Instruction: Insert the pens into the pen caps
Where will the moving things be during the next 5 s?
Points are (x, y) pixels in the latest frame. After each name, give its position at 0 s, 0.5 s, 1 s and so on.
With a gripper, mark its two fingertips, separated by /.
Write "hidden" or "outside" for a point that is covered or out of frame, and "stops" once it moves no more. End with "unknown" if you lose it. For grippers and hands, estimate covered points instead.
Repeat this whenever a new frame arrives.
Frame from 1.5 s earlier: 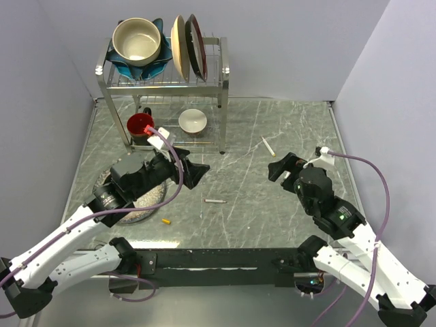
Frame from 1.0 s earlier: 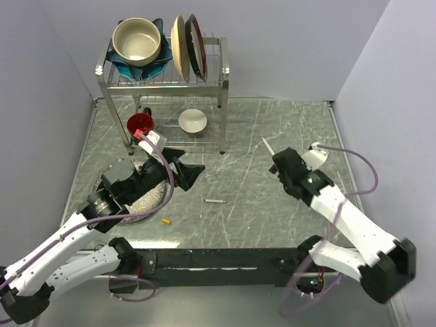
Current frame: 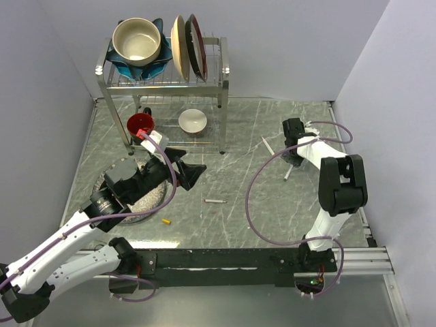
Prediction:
white pen with green tip: (288, 173) (284, 174) (280, 175) (258, 182) (244, 181) (241, 183) (240, 182) (234, 182) (196, 171) (167, 173) (153, 172)
robot's left gripper: (185, 152)/(205, 165) (186, 152)/(205, 166) (183, 155)/(203, 168) (193, 196)/(207, 199) (220, 190)/(228, 193) (237, 186)/(242, 189) (242, 190)/(244, 191) (238, 191)/(238, 191) (200, 175)/(201, 175) (169, 176)/(170, 177) (156, 175)/(157, 175)
robot's right gripper: (290, 162)/(295, 165) (290, 166)/(295, 169) (288, 168)/(289, 169) (257, 177)/(258, 177) (244, 174)/(245, 174) (241, 176)/(242, 176) (240, 176)/(241, 176) (244, 160)/(252, 163) (311, 146)/(318, 159) (331, 185)/(335, 197) (327, 192)/(330, 202)

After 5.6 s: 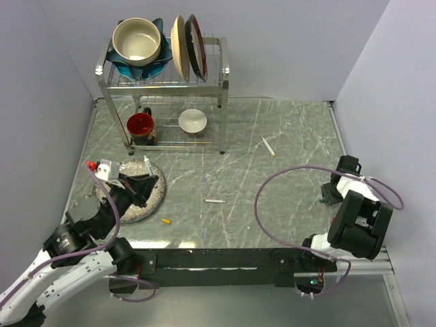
white pen with green tip: (150, 171) (153, 171) (154, 172) (152, 172) (151, 173) (175, 180) (201, 192) (214, 203) (225, 206) (230, 206) (230, 206)
green pen cap: (324, 202) (307, 194) (268, 192) (255, 193) (255, 193) (255, 194) (251, 190) (243, 184) (235, 182) stops
robot's left gripper: (156, 175)/(156, 175) (156, 175)/(157, 175) (159, 176)/(159, 176) (158, 176)/(158, 177) (157, 177)/(157, 177) (173, 180)/(174, 181) (206, 207)/(206, 207) (217, 209)/(217, 210) (228, 213)/(229, 213) (232, 214)/(232, 214) (233, 213)/(233, 213)
robot's right gripper: (325, 197)/(327, 202) (319, 194)/(319, 196) (268, 188)/(270, 189) (254, 190)/(258, 191) (254, 189)/(259, 190) (255, 189)/(257, 190) (256, 189)/(257, 189) (242, 178)/(243, 178) (235, 177)/(236, 177) stops

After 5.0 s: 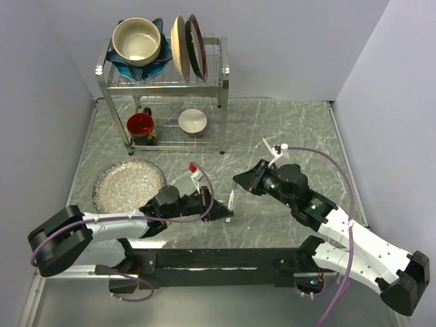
white pen with green tip: (230, 206) (229, 208) (227, 211) (223, 206) (218, 207) (215, 213) (214, 214) (214, 215) (215, 217) stops
green pen cap: (234, 183) (233, 187) (231, 192) (225, 188) (220, 190) (218, 196) hidden hidden hidden hidden hidden
robot's left gripper: (233, 213)/(233, 213) (232, 213)/(232, 214) (230, 215)/(231, 215) (226, 210)/(226, 210) (221, 215)/(221, 216) (218, 220)/(218, 220) (217, 221)/(217, 221) stops
robot's right gripper: (235, 177)/(236, 178) (232, 182)/(233, 183) (230, 187)/(231, 187) (227, 199)/(231, 197) (224, 192)/(230, 184) (213, 188)/(218, 182) (205, 194)/(208, 188) (204, 193)/(204, 193) (208, 193)/(209, 193) (209, 195)/(210, 195) (208, 199)/(209, 199)

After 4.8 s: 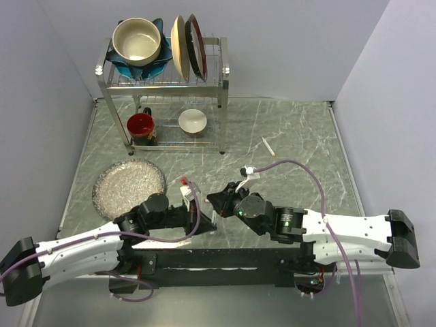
white pen with green tip: (214, 219) (213, 219) (211, 220) (208, 223) (210, 220) (209, 218) (204, 221) (203, 186) (200, 183) (198, 186) (206, 198)
green pen cap: hidden hidden hidden hidden hidden hidden hidden (275, 150) (248, 157) (240, 159) (240, 159)
white pen with yellow end: (268, 146) (268, 146) (268, 146) (268, 146) (268, 146) (268, 146) (268, 146) (268, 146) (274, 140) stops
robot's left gripper: (216, 224)/(216, 224) (214, 223)/(215, 223) (212, 223)/(212, 224) (208, 226)/(208, 227) (210, 225)/(210, 225) (210, 221)/(210, 221) (202, 224)/(203, 224) (208, 187)/(208, 188) (205, 187)/(205, 188) (202, 191)/(202, 191) (210, 206)/(210, 206)
robot's right gripper: (208, 198)/(209, 198) (210, 198)/(211, 198) (209, 200)/(210, 200) (207, 204)/(209, 204) (209, 201)/(211, 201) (206, 197)/(207, 197) (204, 205)/(206, 205) (201, 216)/(211, 213) (225, 193)/(235, 190) (235, 189)/(246, 186) (205, 196)/(214, 188)

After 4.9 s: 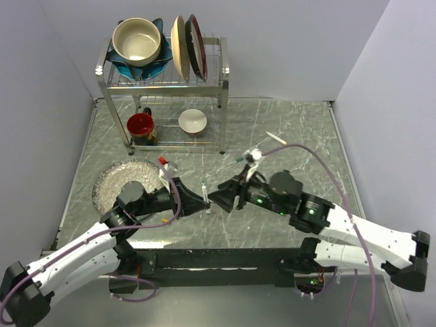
white pen with green tip: (206, 198) (207, 201) (207, 202) (201, 194) (183, 184) (168, 189) (164, 191) (163, 192) stops
green pen cap: (240, 159) hidden hidden (240, 159) (240, 159) (240, 159) (240, 159) (240, 161) (243, 168) hidden hidden
robot's left gripper: (209, 204)/(209, 204) (212, 209)/(212, 210) (212, 206)/(213, 212) (211, 205)/(211, 206) (191, 188)/(191, 189) (175, 193)/(175, 193) (172, 193)/(173, 194) stops
robot's right gripper: (208, 194)/(218, 186) (203, 195)/(206, 192) (202, 193)/(202, 193) (205, 191)/(210, 188) (251, 153)/(258, 160) (245, 151)/(252, 158) (240, 154)/(246, 162) (241, 158)/(245, 165) (244, 169)/(246, 172) (245, 182)/(249, 185) (247, 176)/(254, 180)

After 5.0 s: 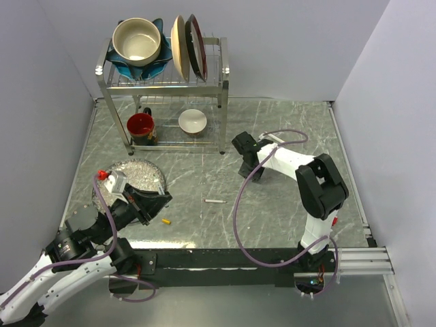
white pen with green tip: (163, 194) (168, 195) (185, 200) (202, 205) (215, 208) (222, 207) (225, 208) (225, 209) (225, 209) (225, 209) (220, 209)
green pen cap: hidden hidden hidden hidden (239, 182) (233, 187) (230, 187) (229, 186) (227, 187) (225, 189) (220, 190)
robot's left gripper: (170, 194)/(170, 194) (171, 194)/(172, 195) (189, 199)/(190, 200) (210, 212)/(210, 212) (219, 214)/(220, 215) (228, 216)/(229, 216) stops
robot's right gripper: (247, 177)/(254, 180) (246, 173)/(251, 175) (249, 174)/(250, 175) (250, 177)/(252, 177) (245, 179)/(246, 179) (232, 183)/(233, 183) (231, 183)/(232, 183) (229, 182)/(230, 183) (227, 184)/(228, 184) (225, 187)/(226, 187) (222, 191)/(224, 191)

